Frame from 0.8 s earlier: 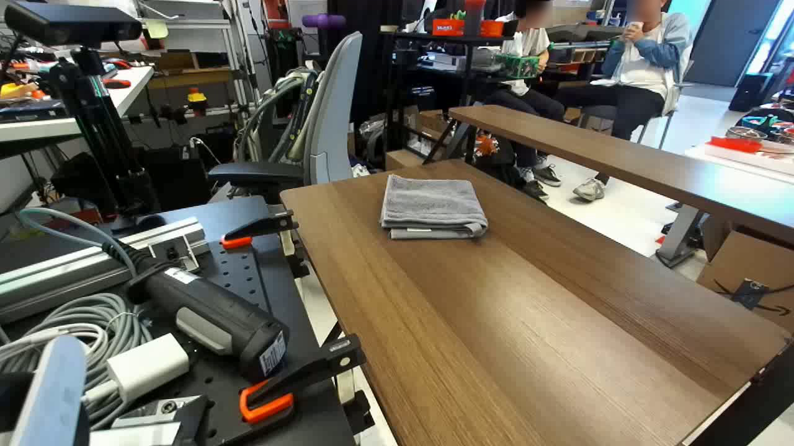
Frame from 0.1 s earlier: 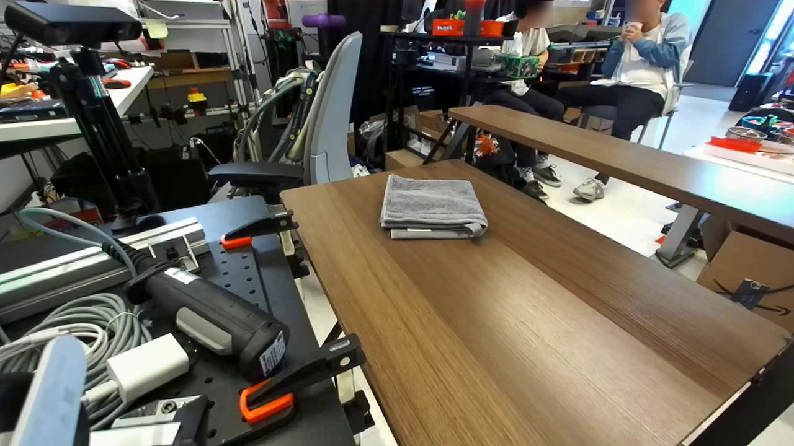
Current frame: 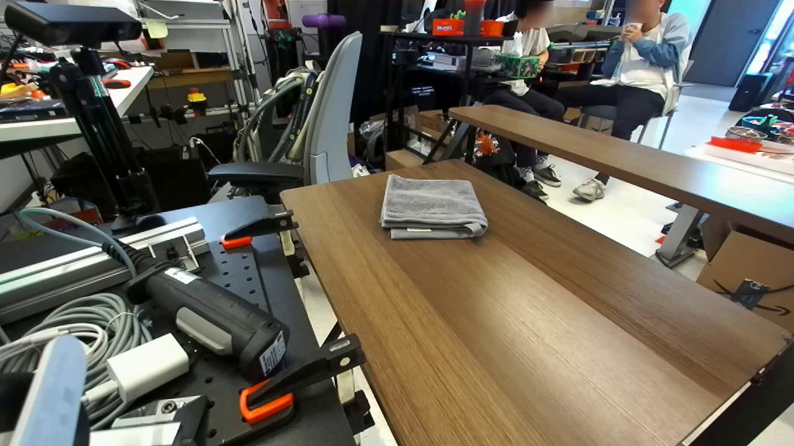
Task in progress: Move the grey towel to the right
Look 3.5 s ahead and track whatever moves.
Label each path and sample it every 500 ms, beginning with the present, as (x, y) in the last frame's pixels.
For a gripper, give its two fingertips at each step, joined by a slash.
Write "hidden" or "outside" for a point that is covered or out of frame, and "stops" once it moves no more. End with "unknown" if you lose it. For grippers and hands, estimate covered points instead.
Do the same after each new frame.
grey folded towel: (432, 207) (432, 207) (432, 207) (432, 207) (432, 207) (435, 207) (464, 224) (521, 271)
gripper: outside outside (387, 67)/(348, 72) (396, 151)/(367, 139) (408, 200)/(383, 184) (434, 214)/(409, 197) (458, 230)/(432, 211) (518, 287)/(487, 255)

